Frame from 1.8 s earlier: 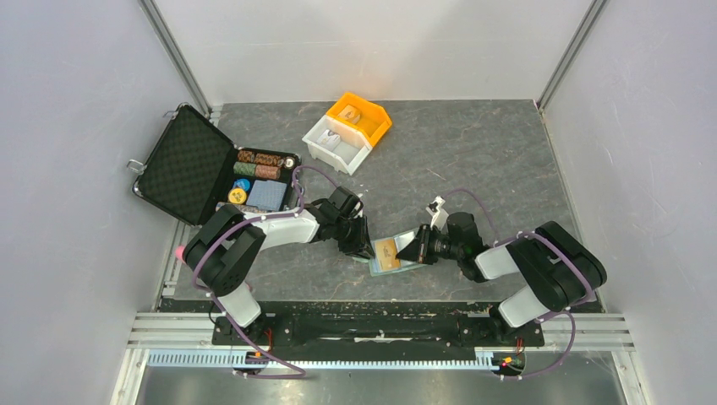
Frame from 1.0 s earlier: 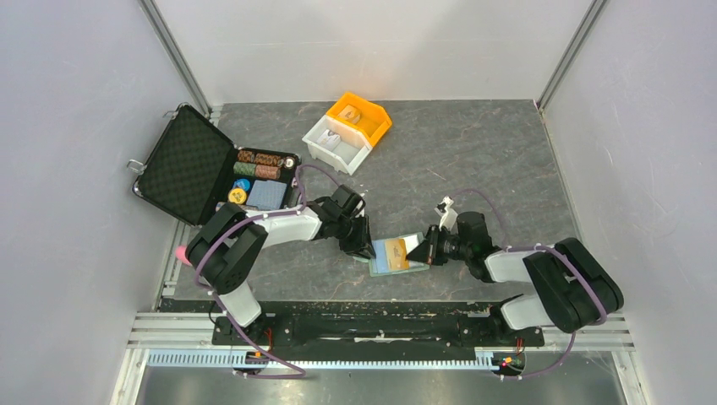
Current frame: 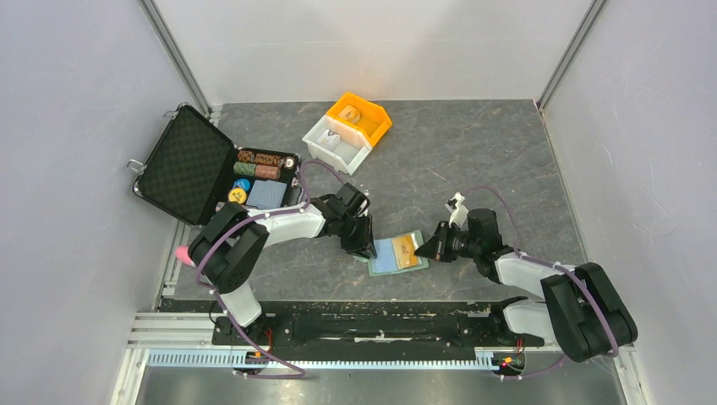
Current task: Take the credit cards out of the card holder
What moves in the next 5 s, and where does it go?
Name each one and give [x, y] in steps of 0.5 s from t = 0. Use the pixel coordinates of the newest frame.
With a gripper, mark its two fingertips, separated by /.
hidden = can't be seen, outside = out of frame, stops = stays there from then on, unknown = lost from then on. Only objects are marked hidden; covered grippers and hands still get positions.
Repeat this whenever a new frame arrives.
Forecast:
gold credit card: [406, 251] [408, 247] [406, 243] [402, 237] [400, 234] [396, 243] [390, 254] [388, 257] [386, 248] [383, 217] [382, 196]
robot's left gripper: [369, 256]/[375, 255] [362, 253]/[376, 252] [373, 238]/[391, 237] [383, 238]/[399, 237] [398, 231]/[400, 231] [395, 239]/[395, 239] [389, 253]/[389, 253] [389, 256]/[389, 256] [385, 255]/[389, 256] [363, 209]/[372, 211] [367, 209]/[374, 209]
robot's right gripper: [415, 252]/[415, 252] [419, 248]/[419, 248] [416, 241]/[416, 241] [411, 237]/[411, 237] [411, 237]/[411, 237] [408, 229]/[411, 225] [407, 228]/[408, 220] [398, 244]/[398, 236] [396, 245]/[396, 245] [393, 203]/[393, 203] [400, 187]/[400, 187]

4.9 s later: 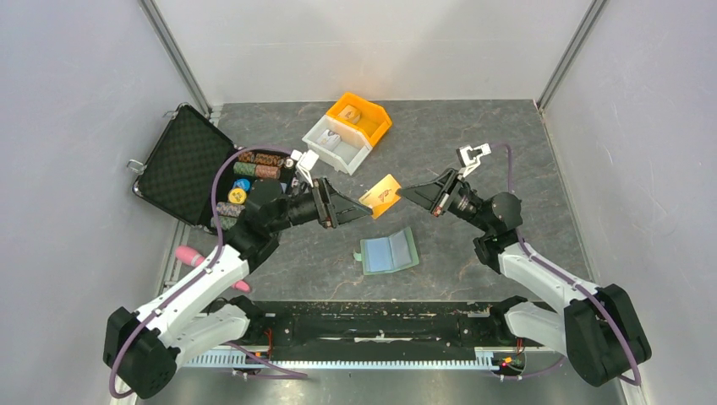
gold credit card: [381, 196] [385, 196] [387, 196] [386, 190] [374, 156] [351, 124] [351, 111] stops
robot's left gripper: [364, 209]/[372, 210] [373, 205]/[376, 204] [375, 205]/[375, 205] [374, 202]/[374, 202] [363, 162]/[363, 162] [348, 129]/[348, 129] [350, 114]/[350, 114] [351, 114]/[351, 114] [349, 111]/[349, 111] [347, 112]/[348, 109] [343, 110]/[346, 105]
robot's right gripper: [398, 190]/[398, 190] [402, 191]/[402, 191] [404, 194]/[404, 194] [403, 203]/[404, 205] [402, 224]/[413, 222] [404, 237]/[419, 234] [403, 233]/[420, 230] [403, 233]/[421, 231] [403, 229]/[422, 227] stops

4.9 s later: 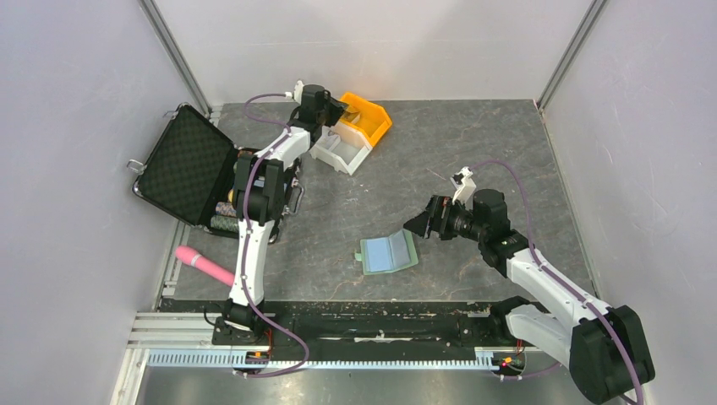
robot's left gripper: [344, 110]/[346, 105] [341, 108]/[346, 101] [333, 97]/[341, 89] [331, 187]/[343, 180] [322, 223]/[341, 217] [311, 226]/[333, 222] [311, 226]/[333, 223] [312, 227]/[333, 223] [312, 227]/[332, 223] [313, 230]/[333, 226] [313, 234]/[333, 230]
robot's right gripper: [405, 225]/[424, 224] [405, 225]/[424, 223] [406, 224]/[425, 222] [392, 239]/[406, 234] [380, 260]/[394, 255] [364, 253]/[382, 246] [368, 258]/[390, 248] stops

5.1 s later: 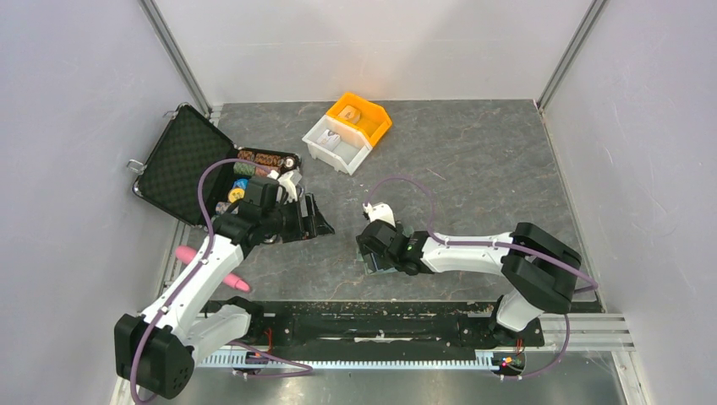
green card holder: [389, 252] [385, 254] [380, 261] [382, 263] [380, 264] [380, 262] [383, 262] stops
robot's left gripper: [313, 235]/[333, 231] [313, 236]/[333, 232] [320, 245]/[338, 240] [349, 260]/[358, 258] [364, 255]/[368, 253] [371, 248]/[376, 247] [379, 254]/[383, 253] [386, 248]/[391, 248] [378, 248]/[383, 247] [358, 262]/[364, 262] [352, 266]/[356, 266]
robot's right gripper: [369, 260]/[392, 251] [373, 258]/[387, 252] [375, 260]/[382, 258] [382, 262]/[386, 261] [381, 262]/[385, 262] [380, 258]/[384, 257] [377, 257]/[389, 256] [382, 250]/[402, 247] [383, 243]/[392, 241] [380, 257]/[391, 254] [378, 258]/[394, 254]

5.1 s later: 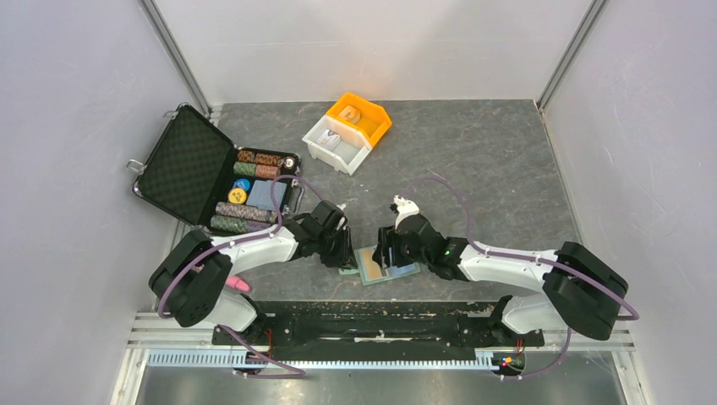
robot's right gripper: [374, 257]/[391, 252] [365, 263]/[389, 253] [365, 266]/[389, 255] [366, 265]/[387, 255] [370, 263]/[389, 254] [367, 263]/[384, 256] [366, 267]/[385, 257] [365, 269]/[385, 259] [367, 268]/[385, 259] [370, 266]/[390, 256] [373, 261]/[393, 252]

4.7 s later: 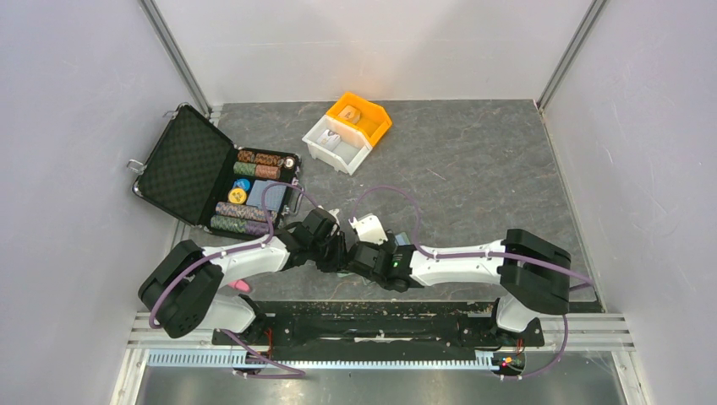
robot's left gripper: [349, 270]/[353, 270] [349, 270]/[352, 270] [346, 269]/[350, 269] [350, 251]/[358, 250] [366, 249]/[375, 248] [370, 254]/[377, 252] [372, 254]/[379, 253] [376, 254]/[382, 252] [380, 254]/[384, 253] stops
robot's right gripper: [371, 265]/[391, 255] [378, 257]/[398, 247] [411, 248]/[432, 242] [403, 251]/[413, 248] [398, 251]/[404, 249] [398, 254]/[402, 253] [397, 256]/[400, 255] stops

